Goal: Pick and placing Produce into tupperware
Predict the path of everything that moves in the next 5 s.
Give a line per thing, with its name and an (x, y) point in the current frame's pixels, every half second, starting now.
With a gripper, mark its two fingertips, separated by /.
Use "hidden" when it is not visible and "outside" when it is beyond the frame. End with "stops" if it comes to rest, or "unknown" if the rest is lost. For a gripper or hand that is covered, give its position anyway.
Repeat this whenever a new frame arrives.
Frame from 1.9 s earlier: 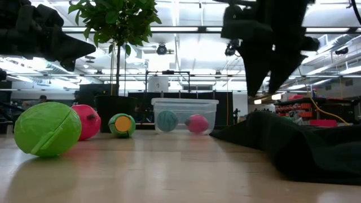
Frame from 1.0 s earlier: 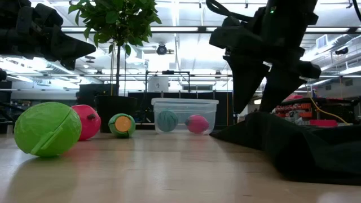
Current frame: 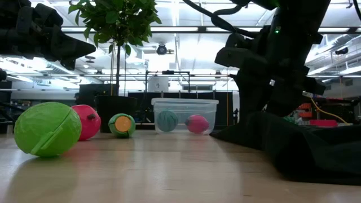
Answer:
orange toy carrot: (274, 125) (273, 125) (273, 124) (270, 121) (263, 113) (248, 85) (232, 78) (212, 75) (208, 76) (204, 75) (198, 76)
robot's right gripper: (244, 129)/(265, 131) (257, 143)/(277, 143) (254, 141)/(269, 141) (252, 140)/(267, 139) (247, 131)/(260, 131) (231, 91)/(244, 95) (219, 85)/(230, 88) (197, 75)/(206, 81) (198, 79)/(205, 83) (197, 77)/(199, 80) (193, 82)/(193, 82)

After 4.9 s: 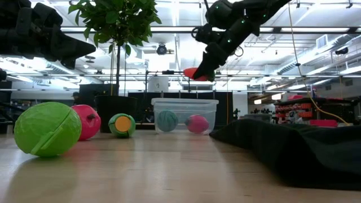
orange toy carrot: (199, 74) (195, 85) (191, 95) (188, 94) (188, 100) (189, 101) (190, 103) (193, 114) (192, 116) (192, 118) (191, 120)
robot's right gripper: (193, 78)/(193, 78) (190, 89)/(190, 88) (186, 101)/(186, 99) (183, 98)/(184, 97) (183, 105)/(183, 104) (183, 105)/(184, 104) (185, 107)/(186, 106) (184, 106)/(185, 104) (172, 89)/(174, 89) (169, 76)/(168, 79) (176, 43)/(171, 51)

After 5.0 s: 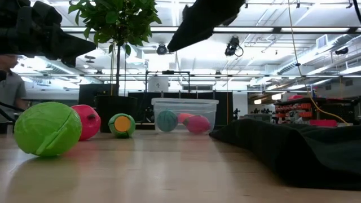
robot's left gripper: (95, 47)/(94, 46) (93, 33)/(88, 29) (101, 21)/(94, 16) (105, 46)/(97, 41) (99, 72)/(85, 70) (95, 81)/(76, 81) (81, 99)/(57, 100) (86, 107)/(65, 115) (93, 107)/(76, 117) (87, 127)/(71, 137) (85, 132)/(69, 144)
robot's right gripper: (176, 43)/(171, 51) (193, 47)/(188, 53) (212, 68)/(207, 69) (232, 72)/(229, 72) (262, 75)/(258, 78) (265, 76)/(259, 80) (263, 75)/(256, 77) (260, 71)/(253, 74) (258, 69)/(251, 73) stops

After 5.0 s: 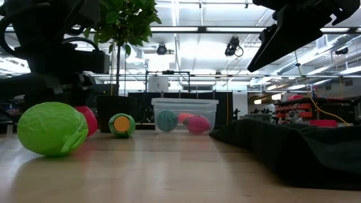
red toy pomegranate: (80, 122) (80, 121) (104, 89) (157, 55) (186, 58) (198, 62) (201, 62) (198, 72) (194, 78) (193, 79) (194, 81)
robot's left gripper: (85, 132)/(69, 144) (84, 131)/(67, 142) (115, 97)/(102, 104) (166, 63)/(163, 64) (193, 56)/(197, 60) (197, 66)/(204, 79) (198, 61)/(209, 72) (193, 74)/(206, 86) (186, 80)/(202, 89) (187, 84)/(203, 90) (188, 85)/(204, 92)

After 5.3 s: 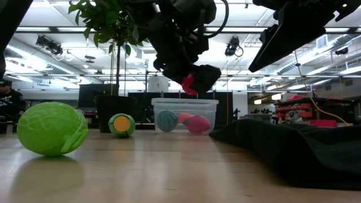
red toy pomegranate: (195, 82) (196, 105) (201, 106) stops
robot's left gripper: (190, 87)/(205, 94) (191, 90)/(209, 99) (202, 82)/(222, 90) (209, 70)/(228, 81) (183, 72)/(182, 90) outside (107, 90)/(24, 90) (97, 121)/(9, 138) (99, 121)/(14, 137) (93, 136)/(11, 154) (91, 139)/(10, 157)

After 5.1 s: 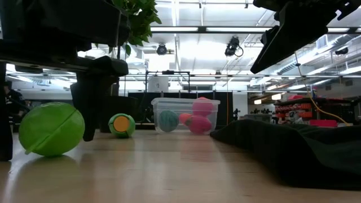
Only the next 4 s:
light green toy cabbage: (52, 129) (70, 128) (88, 128) (106, 127) (124, 127) (142, 126) (154, 126) (156, 126) (158, 126)
robot's left gripper: (90, 139)/(12, 157) (85, 140)/(26, 154) (93, 140)/(43, 152) (116, 137)/(81, 147) (150, 121)/(132, 135) (180, 79)/(167, 90) (169, 94)/(164, 102) (160, 104)/(163, 107) (153, 112)/(159, 115)

